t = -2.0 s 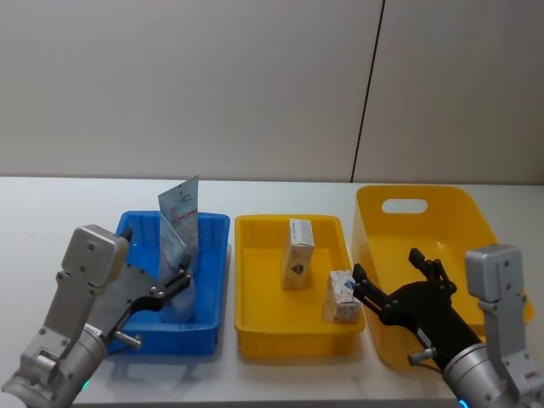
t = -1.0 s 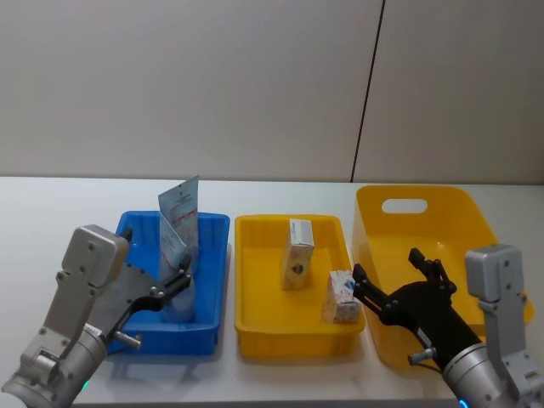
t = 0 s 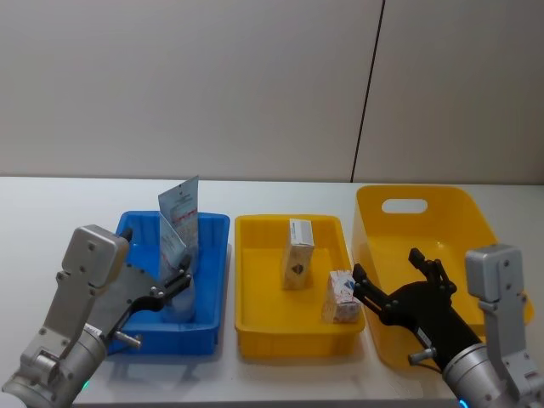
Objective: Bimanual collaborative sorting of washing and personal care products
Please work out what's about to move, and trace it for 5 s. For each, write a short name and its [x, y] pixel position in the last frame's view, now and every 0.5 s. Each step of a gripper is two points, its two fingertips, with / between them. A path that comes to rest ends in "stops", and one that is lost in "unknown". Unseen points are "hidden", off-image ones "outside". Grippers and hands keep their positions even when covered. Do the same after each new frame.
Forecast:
light blue refill pouch: [177, 272] [177, 272] [177, 272] [177, 272] [177, 271] [177, 269] [177, 266] [177, 261] [177, 256] [179, 234] [194, 218]
left gripper: [128, 231]/[187, 258] [135, 238]/[193, 264] [143, 254]/[200, 277] [149, 258]/[203, 274] [152, 255]/[205, 267] [154, 252]/[205, 260] [155, 249]/[205, 254] [155, 246]/[202, 248] [155, 243]/[199, 242] [158, 219]/[199, 217] [174, 201]/[214, 201]

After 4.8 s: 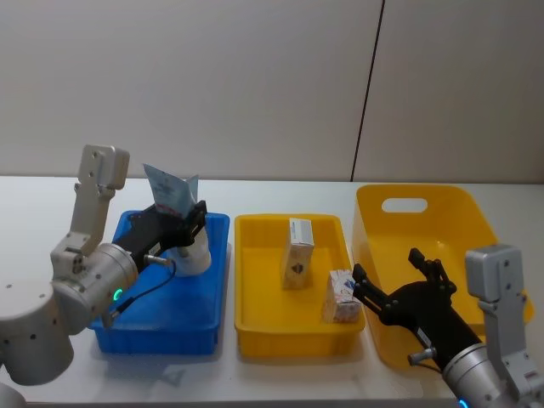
light blue refill pouch: [183, 222] [212, 212] [236, 217] [261, 221] [271, 223] [272, 224] [273, 224] [273, 224] [272, 224] [271, 227] [317, 214]
left gripper: [162, 207]/[202, 204] [194, 194]/[232, 196] [220, 197]/[256, 202] [246, 201]/[279, 208] [258, 203]/[290, 210] [259, 204]/[291, 211] [260, 204]/[292, 212] [260, 204]/[292, 212] [260, 203]/[292, 211] [270, 198]/[299, 216] [271, 196]/[301, 218]
right gripper: [357, 267]/[414, 252] [357, 267]/[414, 252] [349, 269]/[405, 252] [341, 272]/[396, 252] [318, 274]/[370, 250] [284, 276]/[333, 245] [257, 273]/[305, 238] [248, 258]/[293, 229] [250, 258]/[283, 236] [253, 261]/[280, 240] [300, 243]/[327, 228]

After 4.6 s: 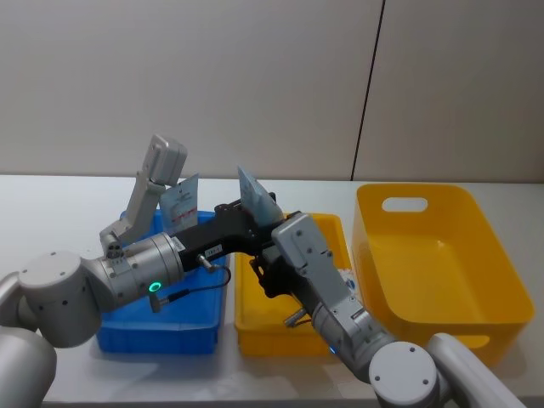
light blue refill pouch: [270, 228] [329, 211] [387, 194] [438, 186] [455, 209] [464, 236] [462, 269] [462, 281] stops
left gripper: [272, 196]/[300, 217] [270, 196]/[301, 219] [269, 196]/[302, 220] [268, 196]/[303, 222] [268, 196]/[303, 222] [268, 196]/[303, 222] [268, 196]/[303, 222] [268, 196]/[303, 222] [268, 196]/[303, 222] [268, 196]/[303, 222] [255, 203]/[292, 228]
right gripper: [253, 261]/[280, 241] [312, 238]/[338, 225] [370, 216]/[396, 209] [420, 203]/[446, 202] [437, 228]/[466, 228] [443, 247]/[481, 248] [434, 257]/[486, 260] [427, 263]/[492, 265] [428, 241]/[490, 243] [435, 195]/[497, 199] [445, 154]/[508, 161]

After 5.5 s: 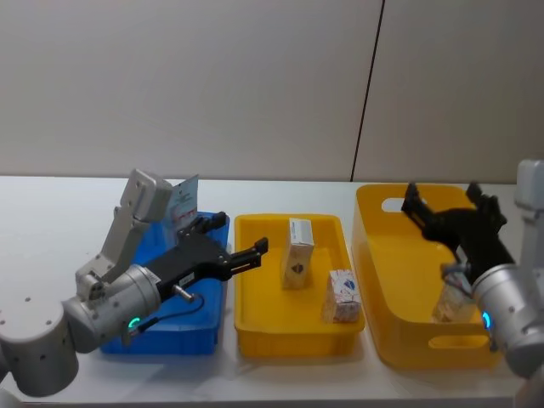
left gripper: [224, 217]/[265, 243] [190, 226]/[237, 252] [156, 232]/[209, 258] [140, 232]/[197, 258] [128, 231]/[187, 258] stops
right gripper: [412, 185]/[474, 185] [366, 248]/[423, 236] [357, 267]/[414, 252] [353, 272]/[409, 256] [346, 281]/[402, 264] [332, 299]/[386, 282] [317, 306]/[371, 290] [314, 305]/[369, 292] [317, 304]/[372, 292] [311, 305]/[366, 291] [305, 293]/[360, 280]

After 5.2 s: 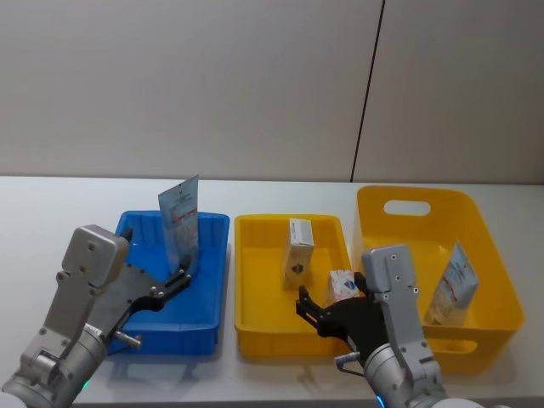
light blue refill pouch: [452, 287] [452, 287] [452, 287] [452, 287] [452, 287] [457, 284] [462, 281] [463, 279] stops
large yellow basket with handles: [435, 278] [435, 278] [435, 278] [435, 278] [435, 278] [439, 275] [442, 273] [443, 271] stops
right gripper: [303, 289]/[358, 275] [302, 289]/[358, 275] [293, 316]/[348, 298] [301, 327]/[355, 310] [310, 335]/[365, 317] [317, 329]/[372, 312] [323, 323]/[378, 308] [322, 316]/[377, 304] [321, 307]/[377, 297] stops

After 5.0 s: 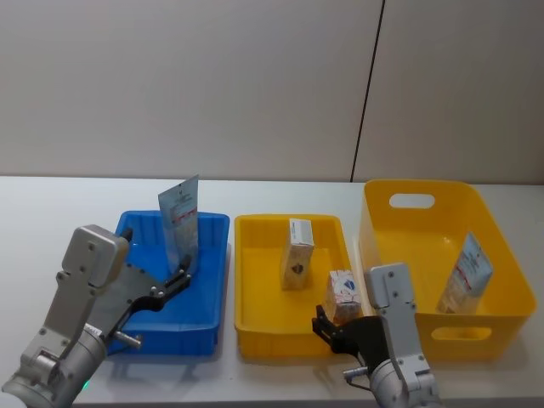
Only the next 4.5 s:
pink and white patterned box: [342, 297] [342, 297] [342, 297] [340, 296] [336, 293] [334, 270] [347, 208] [407, 155] [436, 171] [439, 207]
right gripper: [319, 308]/[374, 297] [313, 305]/[368, 293] [311, 301]/[363, 290] [316, 297]/[359, 289] [325, 291]/[353, 287] [327, 265]/[353, 262] [347, 196]/[374, 195] [412, 141]/[440, 144] [439, 156]/[468, 159] [439, 191]/[468, 192]

